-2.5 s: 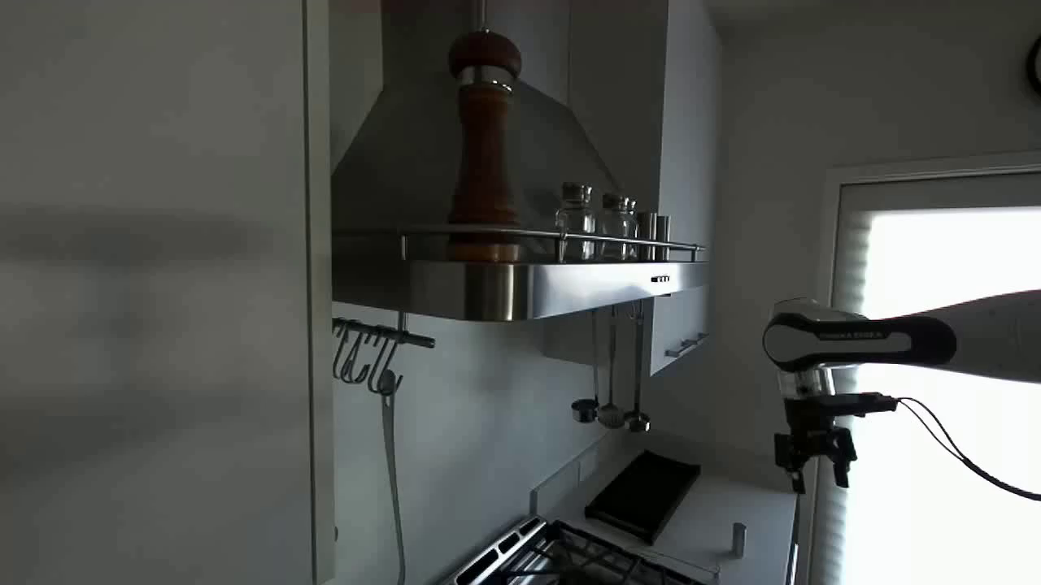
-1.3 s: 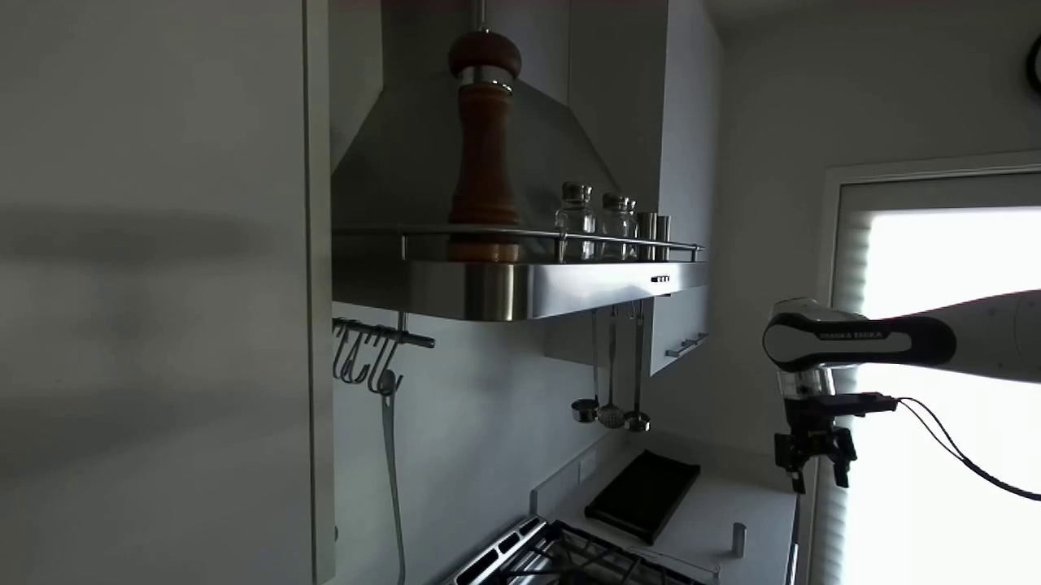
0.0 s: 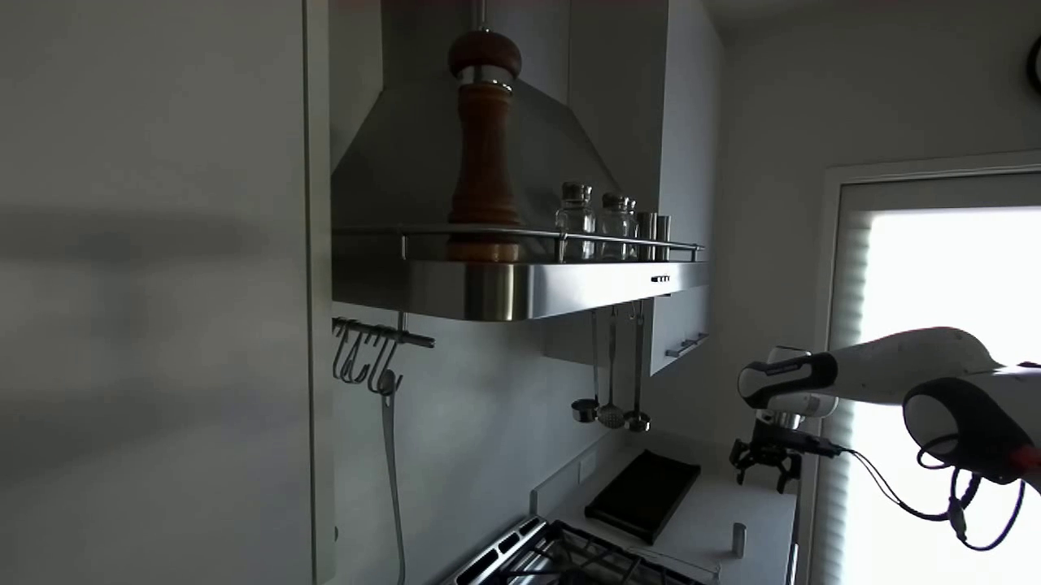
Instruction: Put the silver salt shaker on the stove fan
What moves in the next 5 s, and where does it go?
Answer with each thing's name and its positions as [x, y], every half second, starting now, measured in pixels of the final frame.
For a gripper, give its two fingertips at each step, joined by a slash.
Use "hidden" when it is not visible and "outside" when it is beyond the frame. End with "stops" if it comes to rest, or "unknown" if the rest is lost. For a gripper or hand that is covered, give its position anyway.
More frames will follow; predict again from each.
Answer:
gripper: [779, 492]/[742, 484] [775, 491]/[738, 484] [761, 504]/[726, 501] [760, 514]/[724, 512] [769, 521]/[733, 517] [762, 529]/[726, 526] [756, 532]/[721, 530] stops

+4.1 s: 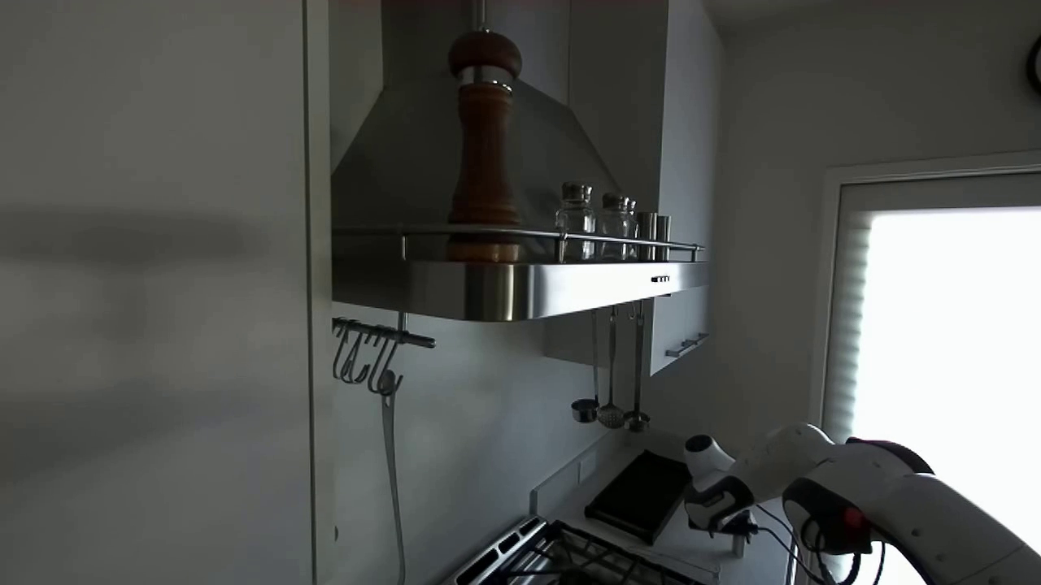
gripper: [747, 538]/[714, 534] [752, 539]/[719, 536] [751, 532]/[718, 528] [748, 535]/[716, 529] [742, 535]/[727, 532] [742, 527]/[729, 525] [748, 499]/[735, 498] [772, 469]/[758, 468] [775, 464]/[760, 463] [802, 432]/[788, 431] [814, 398]/[799, 399]

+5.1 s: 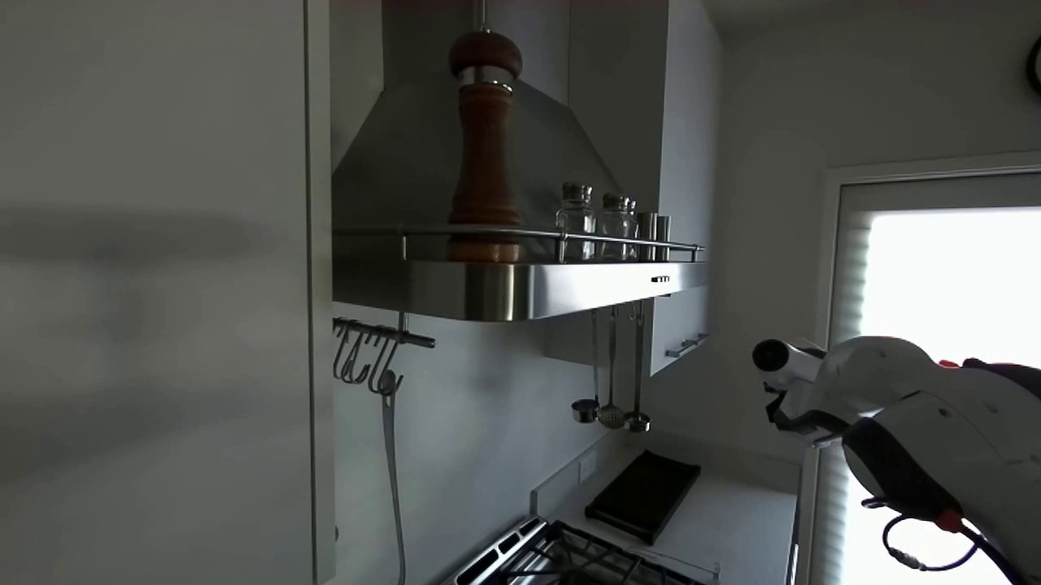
silver salt shaker: hidden hidden hidden hidden [749, 335] [748, 320] [749, 293] [744, 277] [738, 260] [728, 241] [719, 222]
gripper: [810, 391]/[795, 393] [785, 380]/[770, 381] [782, 372]/[767, 372] [778, 350]/[763, 349] [755, 334]/[740, 332] [753, 318]/[739, 316] [751, 294]/[737, 291] [746, 283]/[732, 281] [747, 258]/[732, 255] [740, 233]/[726, 230] [728, 220]/[714, 217]

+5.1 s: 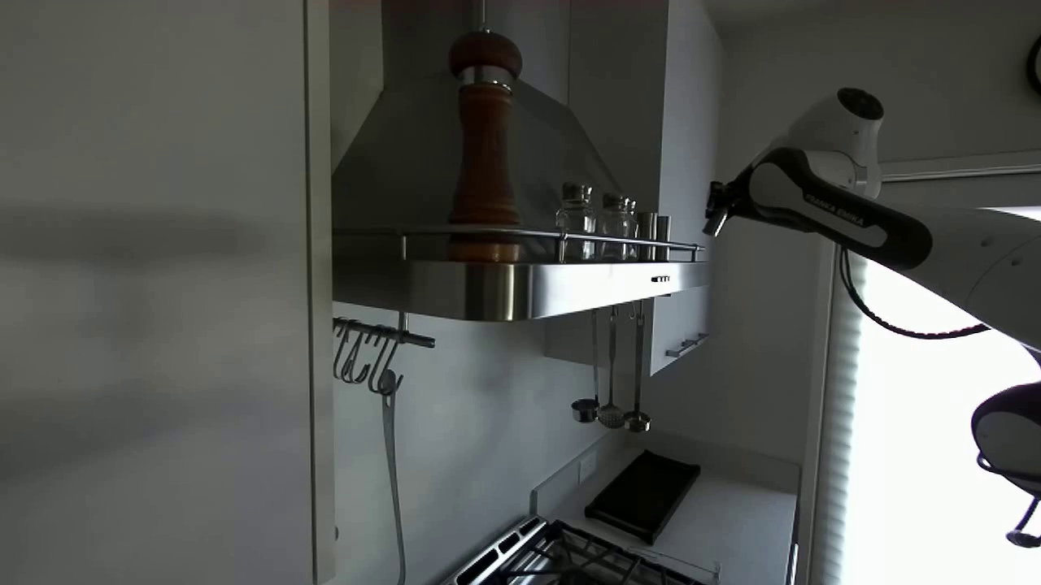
silver salt shaker: [717, 219] [696, 219] [688, 227] [686, 233] [685, 236] stops
gripper: [724, 220]/[710, 217] [701, 219]/[688, 215] [690, 232]/[678, 227] [693, 243]/[680, 239] [693, 246]/[680, 241] [699, 243]/[670, 233] [705, 245]/[673, 234] [706, 243]/[672, 232] [707, 232]/[673, 221] [709, 230]/[676, 221] [715, 228]/[685, 219]

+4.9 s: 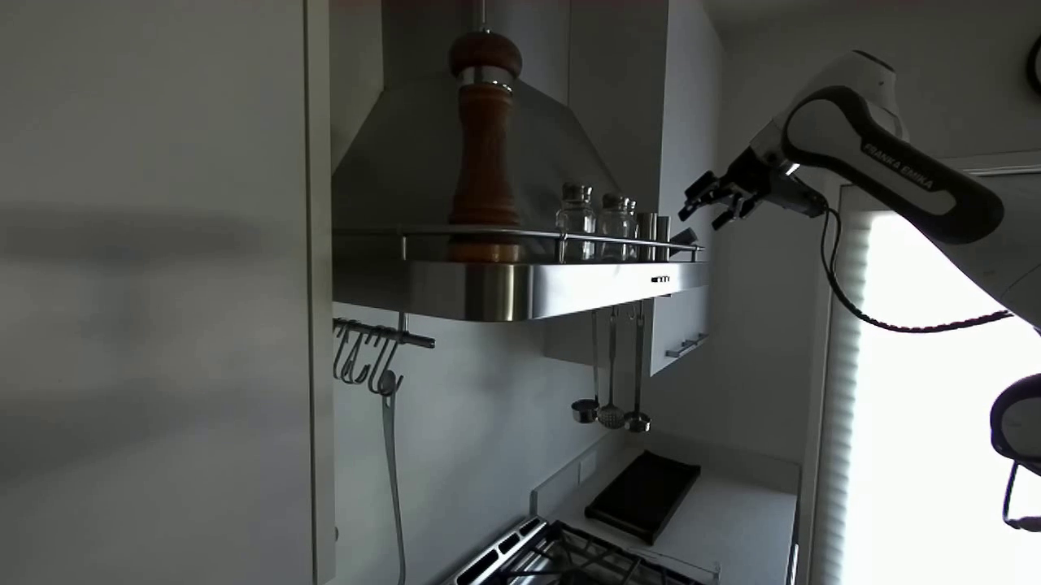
gripper: [716, 228]/[685, 219] [714, 231]/[687, 223] [710, 236]/[686, 231] [698, 238]/[687, 236] [695, 235]/[686, 233] [700, 237]/[690, 232] [702, 236]/[691, 229] [717, 238]/[705, 234] [714, 225]/[703, 221] [700, 221]/[689, 216] [693, 224]/[683, 219]

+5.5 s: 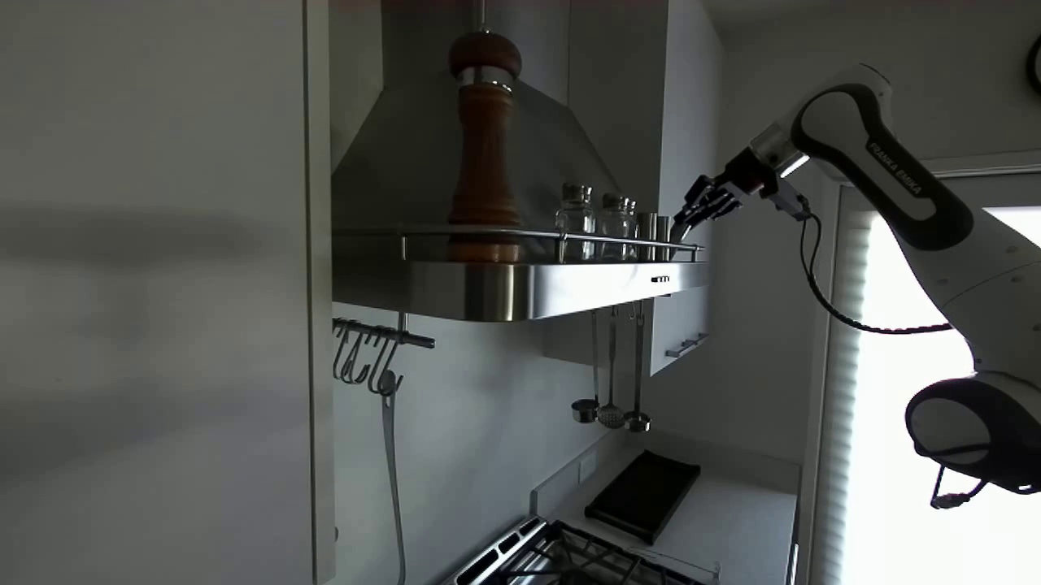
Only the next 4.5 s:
gripper: [687, 227]/[678, 223] [692, 229]/[672, 220] [697, 228]/[672, 218] [708, 235]/[684, 227] [709, 238]/[688, 235] [707, 240]/[687, 238] [704, 244]/[689, 244] [700, 244]/[693, 244] [699, 241]/[698, 242] [697, 235]/[696, 235]

